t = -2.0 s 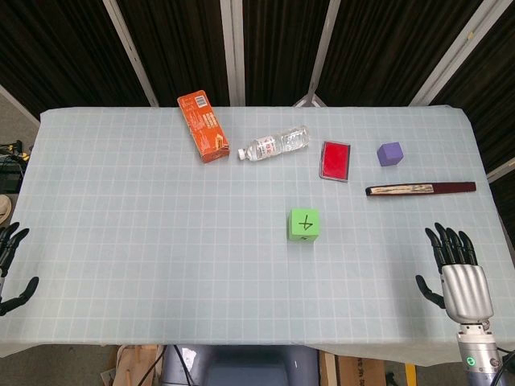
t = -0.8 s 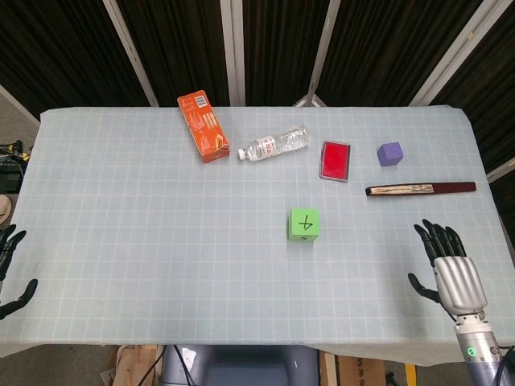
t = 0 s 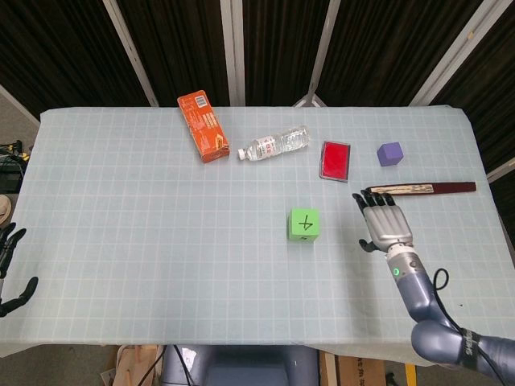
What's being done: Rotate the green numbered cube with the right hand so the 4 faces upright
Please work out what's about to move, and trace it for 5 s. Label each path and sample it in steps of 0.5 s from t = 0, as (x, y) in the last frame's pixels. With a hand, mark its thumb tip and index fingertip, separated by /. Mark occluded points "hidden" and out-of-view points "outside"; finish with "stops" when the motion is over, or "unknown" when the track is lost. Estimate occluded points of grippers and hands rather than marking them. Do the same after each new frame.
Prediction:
green numbered cube: (303, 225) (303, 225) (303, 225) (303, 225) (303, 225) (302, 227) (301, 230) (302, 235) (300, 240) (298, 243) (293, 248)
right robot hand: (361, 241)/(353, 195) (325, 240)/(313, 198) (323, 237)/(311, 198) (326, 235)/(314, 198) (328, 234)/(317, 201) (325, 238)/(313, 206) (321, 243)/(309, 211) (326, 247)/(313, 217) (329, 256)/(315, 227) (334, 263)/(317, 234) (331, 276)/(311, 247)

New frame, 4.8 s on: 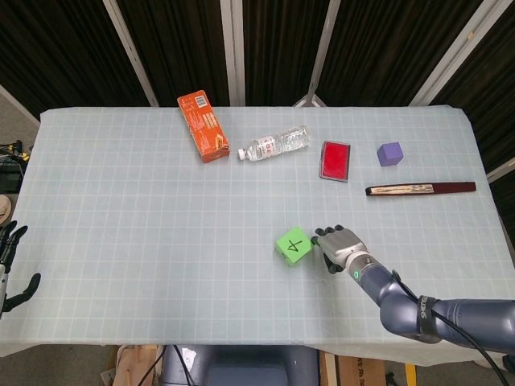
green numbered cube: (294, 246) (291, 251) (287, 256) (281, 258) (275, 258) (273, 258) (271, 253) (271, 250) (269, 247) (272, 244) (274, 242)
right robot hand: (332, 270)/(313, 240) (329, 285)/(308, 258) (323, 297)/(300, 272) (312, 303)/(287, 279) (302, 306)/(277, 285) (283, 309)/(257, 288) (273, 301)/(247, 281) (267, 298)/(242, 278) (261, 294)/(236, 273) (265, 288)/(241, 267) (280, 285)/(255, 263)

